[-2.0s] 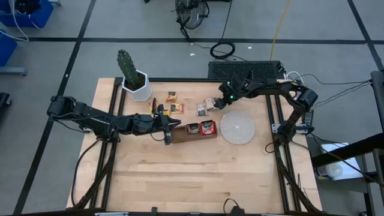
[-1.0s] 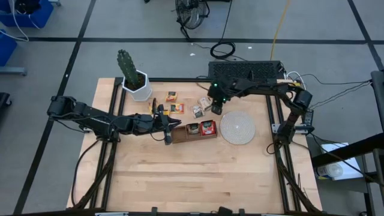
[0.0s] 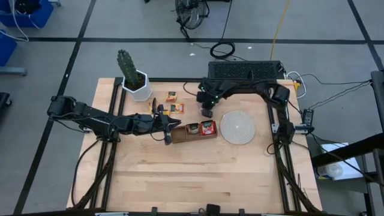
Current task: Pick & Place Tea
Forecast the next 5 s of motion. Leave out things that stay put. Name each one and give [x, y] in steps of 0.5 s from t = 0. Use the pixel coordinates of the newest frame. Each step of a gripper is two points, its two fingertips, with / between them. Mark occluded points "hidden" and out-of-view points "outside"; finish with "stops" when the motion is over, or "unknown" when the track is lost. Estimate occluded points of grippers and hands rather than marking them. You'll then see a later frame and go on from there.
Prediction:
grey tea packet: hidden [218, 105] [221, 106] hidden hidden [223, 106] hidden hidden hidden hidden [236, 98]
robot's right gripper: [205, 108]/[205, 108] [218, 99]/[218, 99] [223, 105]/[223, 103] [218, 111]/[219, 103] [222, 112]/[222, 110] [228, 102]/[228, 102] [218, 107]/[222, 102] [221, 108]/[226, 104] [243, 106]/[246, 102] [236, 95]/[238, 88] [242, 89]/[246, 86]

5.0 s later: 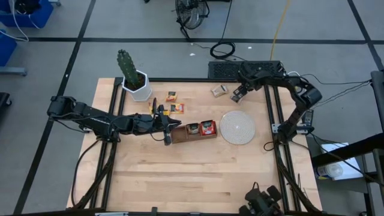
grey tea packet: [236, 98] [231, 98] [231, 98] [231, 97] hidden hidden [224, 91] [208, 105] [203, 108] stops
robot's left gripper: [182, 122]/[182, 123] [182, 122]/[182, 123] [182, 122]/[182, 123] [182, 122]/[182, 123] [182, 123]/[182, 124] [182, 123]/[182, 124] [182, 123]/[182, 124] [187, 118]/[188, 122] [192, 105]/[197, 113] [197, 103]/[201, 110] [200, 102]/[204, 109]
robot's right gripper: [242, 89]/[246, 86] [238, 106]/[241, 103] [227, 102]/[229, 97] [230, 98]/[234, 93] [234, 107]/[236, 99] [236, 106]/[237, 103] [232, 95]/[232, 95] [206, 104]/[206, 104] [203, 106]/[203, 106] stops

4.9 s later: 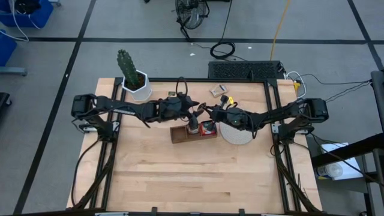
grey tea packet: [202, 107] [201, 108] [197, 117] [193, 127] hidden hidden hidden hidden hidden hidden hidden
robot's left gripper: [200, 103]/[204, 110] [200, 105]/[201, 106] [190, 114]/[190, 114] [194, 131]/[194, 131] [195, 130]/[195, 130] [193, 129]/[193, 129] [194, 131]/[194, 131] [194, 127]/[194, 127] [194, 126]/[194, 127] [195, 130]/[196, 132] [193, 114]/[195, 120]
robot's right gripper: [203, 106]/[203, 106] [202, 108]/[202, 108] [205, 108]/[205, 106] [214, 104]/[215, 102] stops

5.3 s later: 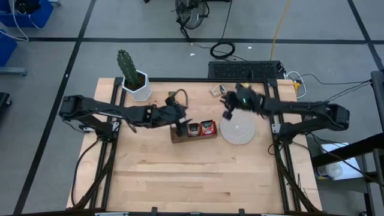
beige tea packet: [217, 91] [217, 91] [219, 93] [225, 98] [230, 103] [233, 104] [235, 105] [237, 105] [238, 106] [238, 106] [243, 106]
robot's right gripper: [219, 99]/[220, 97] [221, 86]/[225, 84] [211, 88]/[214, 84] [217, 99]/[220, 96] [228, 108]/[231, 104] [226, 108]/[228, 101] [227, 112]/[227, 106] [226, 106]/[226, 106] [228, 109]/[229, 103] [228, 110]/[229, 107] [229, 103]/[229, 101]

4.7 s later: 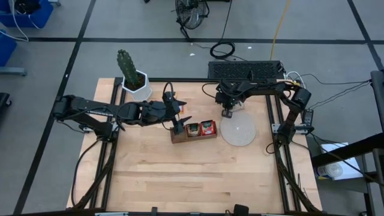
beige tea packet: [238, 106] [246, 106] hidden hidden hidden [239, 107] [240, 107] [239, 106] [238, 105] [234, 107] [221, 111]
robot's right gripper: [229, 107]/[229, 107] [233, 106]/[235, 101] [243, 109]/[250, 103] [250, 114]/[254, 111] [252, 113]/[252, 113] [239, 111]/[240, 110] [243, 115]/[249, 109] [243, 119]/[249, 114] [244, 117]/[244, 117] [240, 110]/[240, 110] [222, 116]/[222, 116]

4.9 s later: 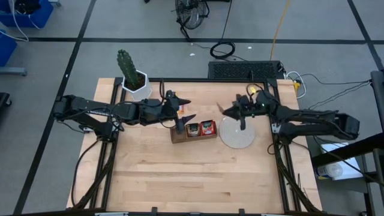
beige tea packet: [221, 109] [221, 119] [221, 130] [221, 138] [221, 138] [221, 138] [222, 138] [222, 138] [222, 139] hidden hidden
robot's left gripper: [192, 101]/[196, 113] [196, 103]/[200, 116] [211, 119]/[210, 133] [212, 123]/[210, 137] [216, 126]/[213, 140] [225, 129]/[222, 143] [223, 131]/[218, 144] [223, 131]/[217, 144] [220, 137]/[220, 139] [208, 127]/[208, 127] [189, 122]/[189, 122]
robot's right gripper: [222, 112]/[222, 112] [222, 129]/[222, 129] [224, 138]/[224, 138] [225, 141]/[225, 141] [225, 141]/[225, 141] [225, 141]/[225, 141] [226, 142]/[226, 142] [226, 142]/[226, 142] [226, 142]/[226, 142] [221, 139]/[220, 138] [217, 130]/[217, 130]

